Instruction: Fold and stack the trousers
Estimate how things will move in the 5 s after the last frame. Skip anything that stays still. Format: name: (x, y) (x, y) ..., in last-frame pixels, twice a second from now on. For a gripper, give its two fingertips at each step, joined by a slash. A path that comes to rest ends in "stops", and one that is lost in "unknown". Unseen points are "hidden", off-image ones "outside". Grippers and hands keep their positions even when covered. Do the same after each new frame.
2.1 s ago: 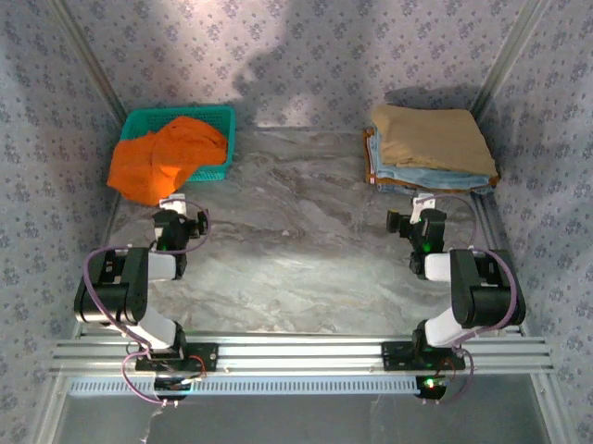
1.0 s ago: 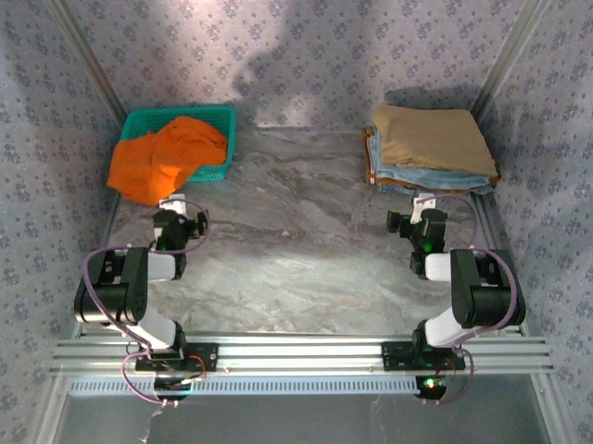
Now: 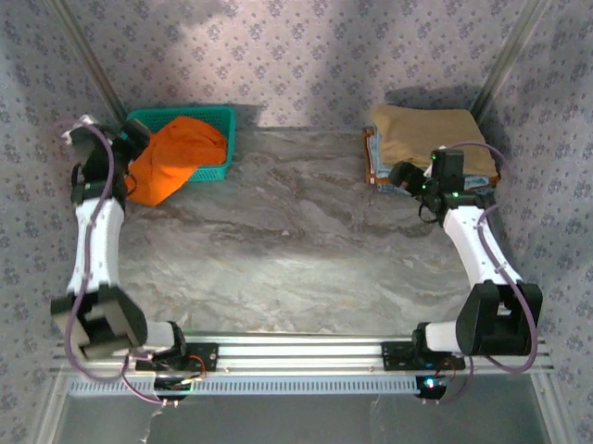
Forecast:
orange trousers: (167, 157) (167, 157) (166, 157) (162, 154) (163, 137) (268, 181) (294, 210) (293, 216) (293, 216) (291, 212) (287, 208)
teal plastic basket: (176, 143) (176, 143) (175, 144) (172, 144) (172, 144) (175, 146) (179, 148) (180, 148) (180, 148) (182, 152) (183, 161)
robot's left gripper: (112, 154)/(135, 129) (130, 147)/(156, 127) (161, 159)/(185, 150) (179, 152)/(179, 152) (156, 82)/(156, 82) (298, 121)/(298, 121) (278, 183)/(310, 195) (190, 204)/(218, 192) (210, 190)/(221, 185) (219, 160)/(219, 160) (267, 137)/(267, 137)
robot's right gripper: (397, 173)/(424, 189) (360, 189)/(388, 200) (355, 196)/(382, 207) (358, 198)/(384, 209) (358, 191)/(384, 202) (365, 189)/(392, 202) (380, 201)/(408, 216) (351, 206)/(380, 215) (350, 206)/(379, 215) (348, 207)/(378, 215) (352, 202)/(382, 210)

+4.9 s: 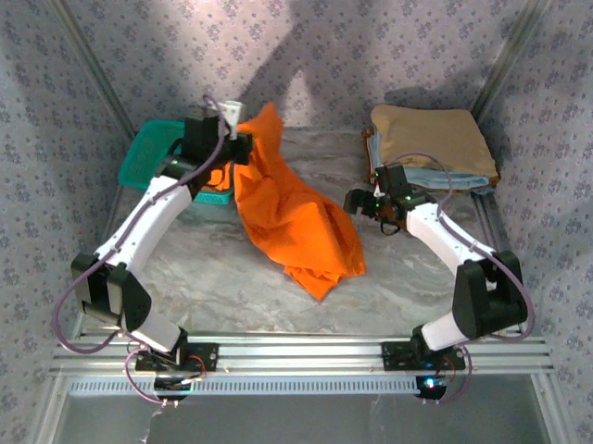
orange trousers: (284, 207) (296, 212) (307, 217) (314, 220) (314, 220) (314, 220) (314, 215) (308, 216) (306, 217) (306, 217) (290, 224)
teal plastic basket: (183, 161) (183, 161) (183, 161) (183, 161) (185, 150) stops
robot's left gripper: (249, 137)/(249, 138) (317, 159)/(318, 160) (259, 186)/(283, 189) (217, 219)/(221, 218) (222, 183)/(225, 182) (236, 199)/(255, 197) (275, 267)/(292, 279) (246, 254)/(278, 266) (272, 242)/(304, 252) (288, 248)/(311, 254) (220, 211)/(227, 209)
robot's right gripper: (350, 204)/(380, 212) (374, 203)/(403, 216) (379, 203)/(408, 217) (359, 216)/(389, 225) (342, 245)/(371, 248) (336, 260)/(349, 260) (315, 212)/(315, 212) (268, 194)/(288, 197) (347, 221)/(368, 227) (354, 224)/(376, 231) (351, 225)/(373, 231)

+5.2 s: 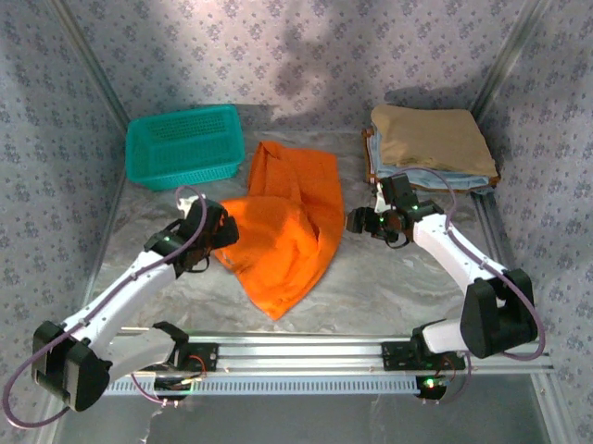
orange trousers: (284, 227) (281, 226) (281, 225) (281, 212) (293, 205) (289, 211) (237, 211) (214, 236) (213, 236) (228, 240) (258, 240)
robot's left gripper: (194, 235)/(227, 226) (266, 268)/(288, 278) (286, 292)/(294, 298) (301, 258)/(301, 258) (322, 175)/(322, 175) (308, 168)/(308, 168) (142, 205)/(149, 194) (198, 221)/(219, 206) (234, 263)/(265, 257) (238, 259)/(238, 259) (213, 259)/(213, 259)
robot's right gripper: (350, 225)/(372, 231) (354, 222)/(375, 228) (360, 223)/(381, 230) (361, 223)/(382, 230) (370, 212)/(391, 220) (378, 206)/(398, 217) (351, 206)/(371, 213) (307, 208)/(327, 210) (279, 210)/(297, 208) (302, 202)/(302, 202) (362, 170)/(362, 170)

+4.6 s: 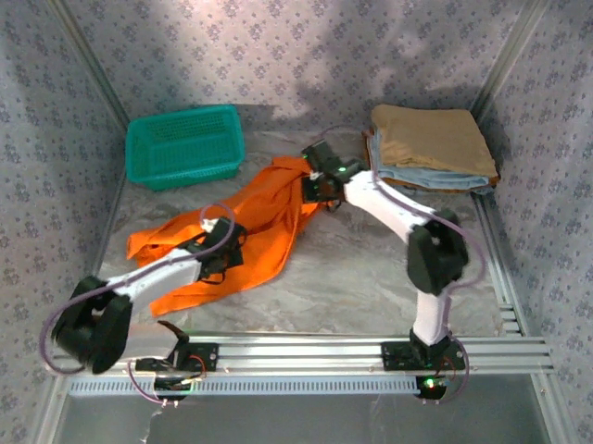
orange trousers: (232, 241) (264, 240) (296, 239) (295, 241) (293, 242) (284, 246) (270, 251) (256, 250) (240, 238) (227, 228) (228, 228)
robot's left gripper: (229, 255)/(229, 255) (214, 260)/(214, 260) (218, 247)/(218, 247) (200, 245)/(200, 244) (214, 218)/(239, 202) (216, 210)/(216, 210) (205, 219)/(206, 219) (162, 228)/(163, 228) (141, 230)/(155, 206) (195, 251)/(217, 232) (204, 262)/(227, 246)
robot's right gripper: (313, 192)/(313, 192) (366, 180)/(366, 180) (446, 206)/(446, 206) (444, 214)/(461, 229) (375, 209)/(397, 226) (382, 221)/(387, 229) (388, 213)/(388, 213) (357, 174)/(357, 174) (329, 150)/(349, 157) (360, 205)/(378, 219) (356, 191)/(370, 206)

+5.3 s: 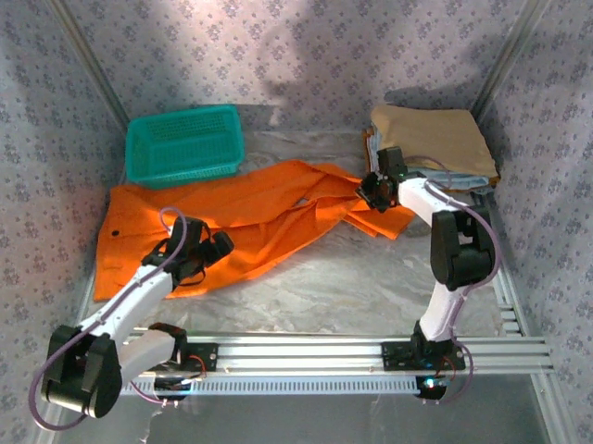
orange trousers: (229, 228) (232, 227) (241, 235) (247, 238) (246, 238) (246, 243) (246, 245) (255, 245) (257, 246) (257, 256) (259, 267)
robot's left gripper: (203, 260)/(226, 244) (194, 259)/(217, 243) (195, 254)/(218, 238) (223, 270)/(247, 256) (206, 269)/(222, 247) (196, 288)/(211, 267) (236, 246)/(257, 235) (237, 249)/(259, 237) (232, 265)/(255, 254) (237, 284)/(258, 272) (217, 305)/(237, 288)
robot's right gripper: (360, 193)/(364, 198) (372, 184)/(373, 185) (382, 266)/(399, 278) (376, 258)/(378, 259) (368, 269)/(368, 269) (407, 274)/(407, 275) (368, 269)/(368, 269) (398, 275)/(398, 275) (372, 244)/(373, 244) (359, 272)/(359, 272) (381, 274)/(382, 274)

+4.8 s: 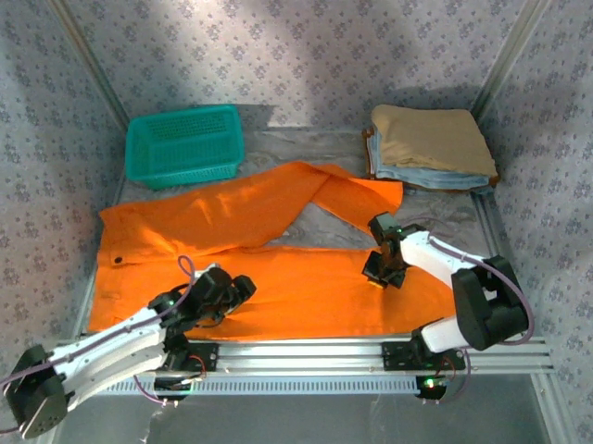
orange trousers: (259, 267) (259, 267) (259, 267) (270, 265) (280, 265) (283, 266) (284, 265) (283, 265) (281, 265) (279, 262) (277, 260)
robot's left gripper: (232, 304)/(251, 288) (209, 272)/(231, 254) (221, 246)/(245, 233) (224, 226)/(249, 215) (233, 222)/(258, 213) (240, 220)/(265, 210) (227, 216)/(249, 202) (203, 208)/(226, 192) (168, 240)/(185, 217) (166, 230)/(182, 208) (163, 251)/(183, 227)
robot's right gripper: (375, 283)/(376, 283) (372, 226)/(386, 233) (377, 229)/(377, 229) (422, 194)/(422, 194) (449, 217)/(452, 220) (421, 211)/(431, 217) (393, 220)/(393, 220) (380, 212)/(383, 213) (360, 229)/(360, 229) (358, 221)/(358, 221) (360, 237)/(362, 237)

